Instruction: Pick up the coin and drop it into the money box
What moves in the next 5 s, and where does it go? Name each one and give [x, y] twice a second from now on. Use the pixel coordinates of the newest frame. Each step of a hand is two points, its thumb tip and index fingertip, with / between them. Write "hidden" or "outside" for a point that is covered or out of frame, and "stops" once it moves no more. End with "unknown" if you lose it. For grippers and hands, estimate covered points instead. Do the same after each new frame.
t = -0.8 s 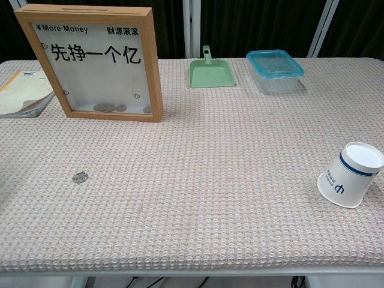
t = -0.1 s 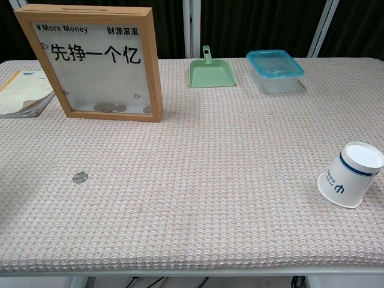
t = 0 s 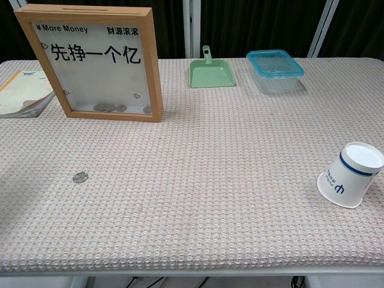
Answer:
five-fingered robot hand: outside outside [50, 192]/[76, 146] [64, 194]/[79, 163] [72, 191]/[81, 171] [75, 187]/[84, 175] [77, 182]/[86, 175] [81, 179]/[87, 174] [85, 179]/[86, 171] [84, 176]/[84, 170] [84, 174]/[82, 171]

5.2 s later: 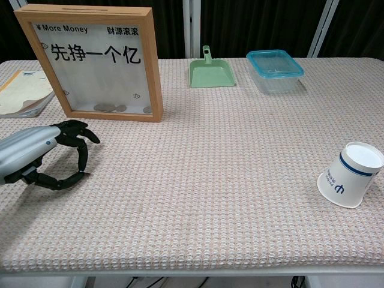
silver coin: [83, 173] [77, 154] [10, 56] hidden hidden [83, 0] [82, 0] [80, 1] [87, 29] [110, 95] [114, 108]
five-fingered robot hand: [84, 174]/[82, 171] [78, 155]/[75, 152] [8, 58]/[4, 52] outside outside outside [79, 1]/[81, 0] [79, 1]/[79, 0] [78, 2]/[78, 0] [76, 2]/[77, 0] outside

